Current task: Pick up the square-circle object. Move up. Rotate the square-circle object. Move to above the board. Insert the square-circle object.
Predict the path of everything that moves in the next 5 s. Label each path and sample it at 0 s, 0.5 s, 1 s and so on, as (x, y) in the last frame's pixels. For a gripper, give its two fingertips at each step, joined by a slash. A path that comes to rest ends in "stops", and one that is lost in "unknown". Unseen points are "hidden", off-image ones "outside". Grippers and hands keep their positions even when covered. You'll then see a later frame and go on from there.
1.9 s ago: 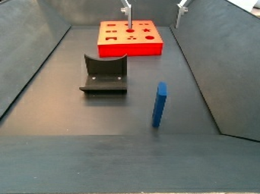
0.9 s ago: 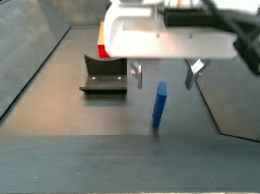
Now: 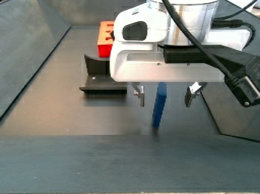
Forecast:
blue square-circle peg: (160, 104) (162, 104) (159, 105) (159, 94) (163, 70) (168, 37) (170, 12) (170, 15) (167, 30) (164, 50) (162, 63)
gripper: (145, 104)/(184, 104) (154, 103)/(171, 103) (150, 103)/(168, 103) (148, 93)/(167, 94) (151, 73)/(171, 74) (158, 34)/(176, 35) outside (162, 3)/(179, 3) (159, 28)/(174, 28) (156, 49)/(170, 49) (154, 63)/(167, 62)

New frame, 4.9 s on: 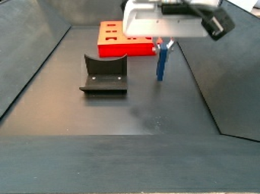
blue square-circle peg: (162, 62) (161, 66) (161, 66) (161, 66) (161, 66) (161, 66) (161, 66) (161, 66) (161, 66) (160, 63) (162, 44)
gripper: (155, 59)/(168, 59) (145, 59)/(175, 59) (148, 40)/(180, 40) (149, 38)/(181, 43) (151, 37)/(179, 45) (154, 35)/(176, 47) (159, 34)/(171, 48) (161, 36)/(168, 50) (160, 52)/(165, 66) (159, 59)/(162, 65) (159, 41)/(163, 46)

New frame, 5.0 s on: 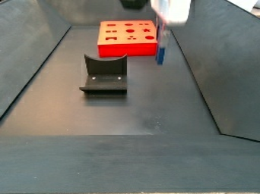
blue square-circle peg: (162, 44) (164, 18) hidden hidden hidden hidden hidden hidden hidden hidden hidden
gripper: (159, 41)/(163, 46) (161, 16)/(165, 19) outside outside outside outside outside outside outside outside outside

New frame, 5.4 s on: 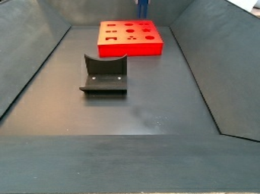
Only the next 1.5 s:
blue square-circle peg: (143, 2) (144, 6) (144, 8) (145, 8)
gripper: (138, 2)/(147, 2) (140, 8)/(148, 8) (138, 10)/(147, 9) (141, 11)/(149, 10)

